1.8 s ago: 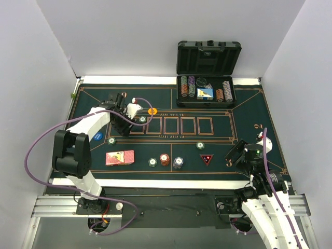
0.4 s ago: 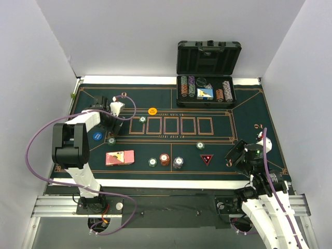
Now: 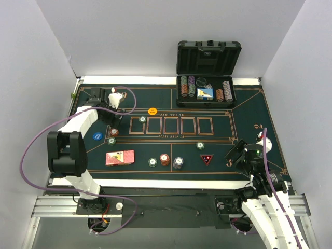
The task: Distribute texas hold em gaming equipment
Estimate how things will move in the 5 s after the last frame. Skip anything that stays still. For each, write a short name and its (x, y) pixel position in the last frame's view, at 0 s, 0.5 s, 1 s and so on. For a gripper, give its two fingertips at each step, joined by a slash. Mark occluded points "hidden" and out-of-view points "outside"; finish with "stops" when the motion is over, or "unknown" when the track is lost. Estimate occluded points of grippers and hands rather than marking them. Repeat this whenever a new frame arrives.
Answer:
left gripper: (110, 125)/(117, 128) (154, 158)/(169, 154) (160, 165)/(172, 159) (161, 163)/(171, 159) (161, 161)/(170, 157) (161, 161)/(170, 157) (161, 161)/(170, 157) (159, 152)/(167, 149) (156, 140)/(163, 138) (150, 124)/(156, 126) (147, 123)/(154, 125)

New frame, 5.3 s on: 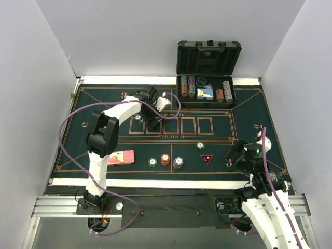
small group of red chips: (165, 159) (165, 159) hidden hidden hidden hidden hidden (171, 150) stops
left gripper: (145, 122)/(155, 127) (151, 145)/(164, 144) (158, 165)/(172, 159) (160, 165)/(172, 160) (161, 166)/(172, 160) (163, 166)/(173, 162) (165, 162)/(174, 158) (165, 157)/(173, 153) (161, 149)/(169, 145) (145, 139)/(153, 138) (120, 129)/(130, 130)
right gripper: (225, 158)/(234, 167) (225, 158)/(234, 167) (225, 158)/(234, 167) (225, 158)/(234, 167) (225, 158)/(234, 167) (225, 158)/(234, 167) (225, 158)/(234, 167) (225, 157)/(234, 167) (224, 157)/(233, 166) (203, 148)/(210, 157) (165, 133)/(169, 142)

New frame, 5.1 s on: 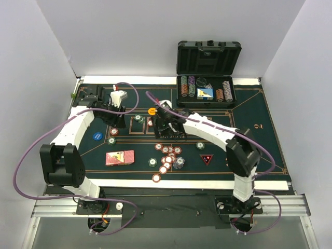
small group of red chips: (171, 150) (171, 150) (171, 150) (187, 153) (196, 155) (197, 155) (197, 155) (197, 156) (199, 157) stops
green chip stack: (200, 146) (200, 146) (200, 146) (200, 146) (210, 145) (210, 145) (210, 145) hidden hidden (210, 145) (210, 145)
left gripper: (114, 126)/(124, 128) (112, 128)/(122, 129) (111, 128)/(121, 130) (110, 128)/(120, 129) (110, 128)/(120, 129) (110, 128)/(120, 129) (110, 128)/(120, 130) (110, 129)/(120, 130) (127, 137)/(137, 139) (154, 150)/(163, 150) (168, 161)/(178, 158)
right gripper: (154, 129)/(157, 138) (150, 135)/(155, 144) (151, 139)/(159, 149) (175, 142)/(181, 151) (183, 139)/(188, 147) (157, 138)/(162, 146) (152, 139)/(158, 148) (176, 144)/(181, 152) (186, 143)/(191, 150) (202, 142)/(209, 147) (219, 148)/(227, 155)

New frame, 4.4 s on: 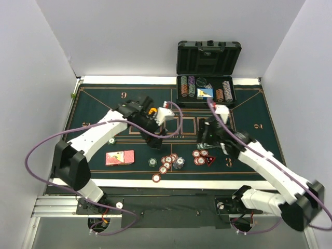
left gripper: (151, 147)/(160, 148) (165, 158)/(175, 156) (175, 166)/(185, 162) (176, 165)/(185, 161) (176, 164)/(184, 160) (175, 161)/(183, 157) (172, 156)/(181, 152) (140, 133)/(147, 133) (124, 136)/(130, 138) (120, 138)/(127, 139) (119, 138)/(128, 140)
right gripper: (198, 141)/(205, 145) (215, 147)/(223, 154) (227, 151)/(235, 160) stops

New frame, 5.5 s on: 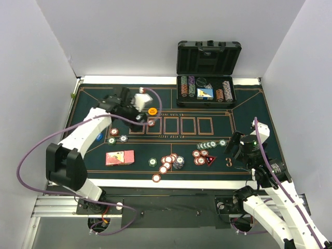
small blue chip stack: (179, 162) hidden hidden hidden hidden hidden hidden hidden (162, 124) stops
left gripper: (131, 128)/(141, 130) (145, 141)/(155, 141) (160, 154)/(170, 152) (174, 167)/(185, 163) (175, 166)/(185, 162) (175, 165)/(184, 161) (174, 161)/(183, 158) (166, 134)/(173, 134) (161, 122)/(167, 123) (149, 119)/(157, 120) (130, 111)/(140, 110)
right gripper: (225, 152)/(234, 159) (227, 152)/(236, 160) (228, 153)/(237, 161) (229, 153)/(239, 162) (229, 153)/(239, 162) (229, 153)/(239, 162) (230, 153)/(239, 162) (230, 153)/(239, 162) (230, 153)/(239, 162) (219, 153)/(229, 160) (200, 153)/(209, 156)

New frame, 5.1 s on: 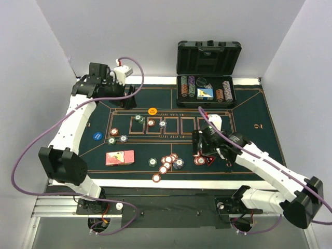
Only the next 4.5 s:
left gripper: (125, 108)/(135, 107) (119, 125)/(130, 125) (119, 125)/(130, 125) (119, 125)/(130, 125) (119, 125)/(130, 125) (119, 126)/(130, 126) (119, 128)/(130, 128) (117, 134)/(128, 135) (113, 148)/(123, 148) (109, 162)/(119, 162)
right gripper: (195, 154)/(203, 155) (172, 162)/(182, 159) (169, 165)/(182, 162) (174, 167)/(183, 163) (175, 167)/(183, 163) (176, 164)/(184, 161) (186, 151)/(193, 149) (200, 134)/(208, 134) (199, 133)/(207, 135) (197, 132)/(206, 135)

